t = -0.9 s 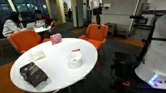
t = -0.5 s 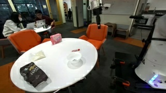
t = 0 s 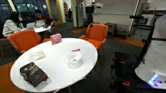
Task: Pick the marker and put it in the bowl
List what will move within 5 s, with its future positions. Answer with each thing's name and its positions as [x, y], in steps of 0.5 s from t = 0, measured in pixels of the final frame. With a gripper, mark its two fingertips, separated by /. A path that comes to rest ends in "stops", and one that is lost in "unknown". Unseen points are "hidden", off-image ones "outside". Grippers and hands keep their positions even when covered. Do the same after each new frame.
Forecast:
gripper: [91, 25]/[92, 27] [79, 30]/[82, 32] [78, 37]/[81, 39] [77, 39]/[80, 42] [76, 42]/[79, 45] [74, 45]/[76, 49] [75, 47]/[77, 50] [76, 49]/[78, 51] [77, 50]/[77, 50] [75, 48]/[76, 49] [74, 47]/[75, 48]

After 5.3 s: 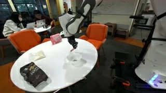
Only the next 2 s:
red marker: [74, 49] [75, 51] [76, 54] [77, 56] [77, 56]
gripper: [74, 48]/[75, 48] [76, 49]/[78, 50] [76, 52]/[79, 52] [71, 49]/[78, 52] [71, 48]/[78, 51]

